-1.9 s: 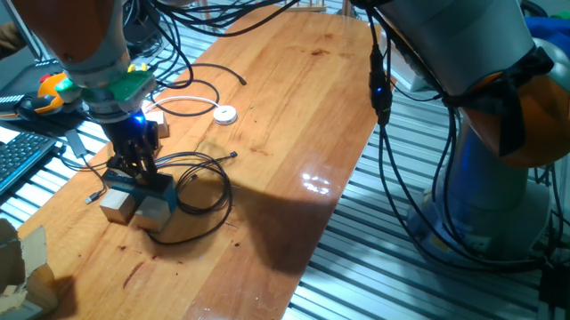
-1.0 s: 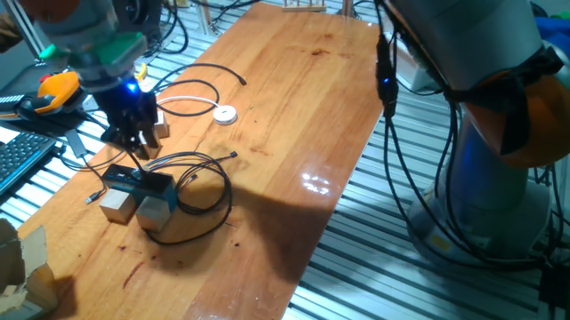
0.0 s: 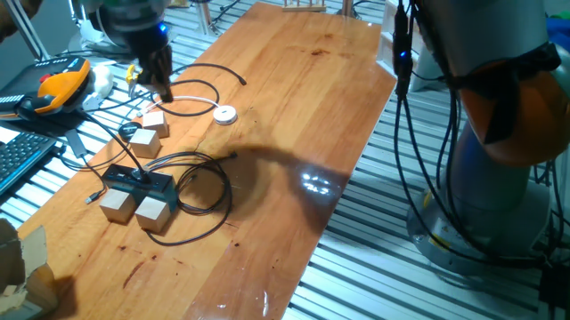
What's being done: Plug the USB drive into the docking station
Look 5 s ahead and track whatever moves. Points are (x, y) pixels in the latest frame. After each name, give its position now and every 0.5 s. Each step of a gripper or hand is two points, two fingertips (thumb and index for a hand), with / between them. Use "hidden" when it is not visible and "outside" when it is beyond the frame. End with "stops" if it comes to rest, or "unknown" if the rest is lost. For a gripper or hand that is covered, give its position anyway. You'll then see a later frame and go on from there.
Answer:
human hand: outside outside (4, 159)/(12, 156) outside outside (14, 152)/(22, 148) (15, 151)/(25, 148) outside outside outside outside
gripper: (165, 102)/(165, 102) (181, 85)/(181, 85) stops

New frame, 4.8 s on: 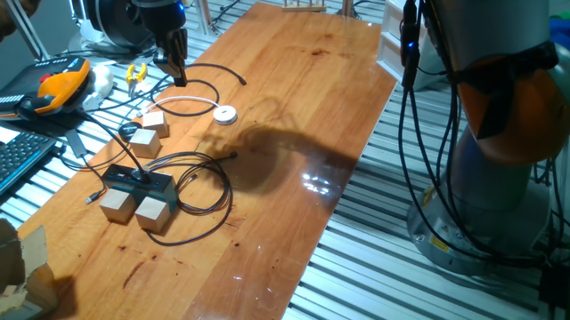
human hand: outside outside outside outside outside outside (3, 153)/(9, 148) (13, 148)/(25, 145) outside outside outside

